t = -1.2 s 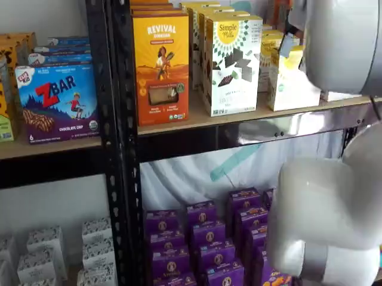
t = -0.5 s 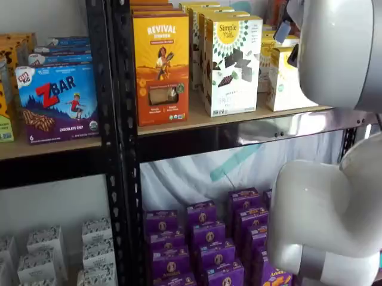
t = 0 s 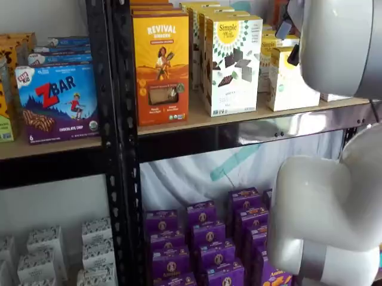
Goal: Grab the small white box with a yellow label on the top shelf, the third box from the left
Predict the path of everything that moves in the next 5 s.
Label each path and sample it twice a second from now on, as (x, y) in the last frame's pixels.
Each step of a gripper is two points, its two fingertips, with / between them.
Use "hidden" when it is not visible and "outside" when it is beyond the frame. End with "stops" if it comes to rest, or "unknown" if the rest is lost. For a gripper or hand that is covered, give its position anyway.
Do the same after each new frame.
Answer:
robot gripper: (279, 39)/(292, 64) (281, 45)/(294, 70) (283, 48)/(296, 73) (282, 50)/(296, 75) (281, 51)/(295, 76) (281, 52)/(293, 76) (281, 54)/(290, 76) (281, 56)/(289, 75) (283, 55)/(290, 74) stops

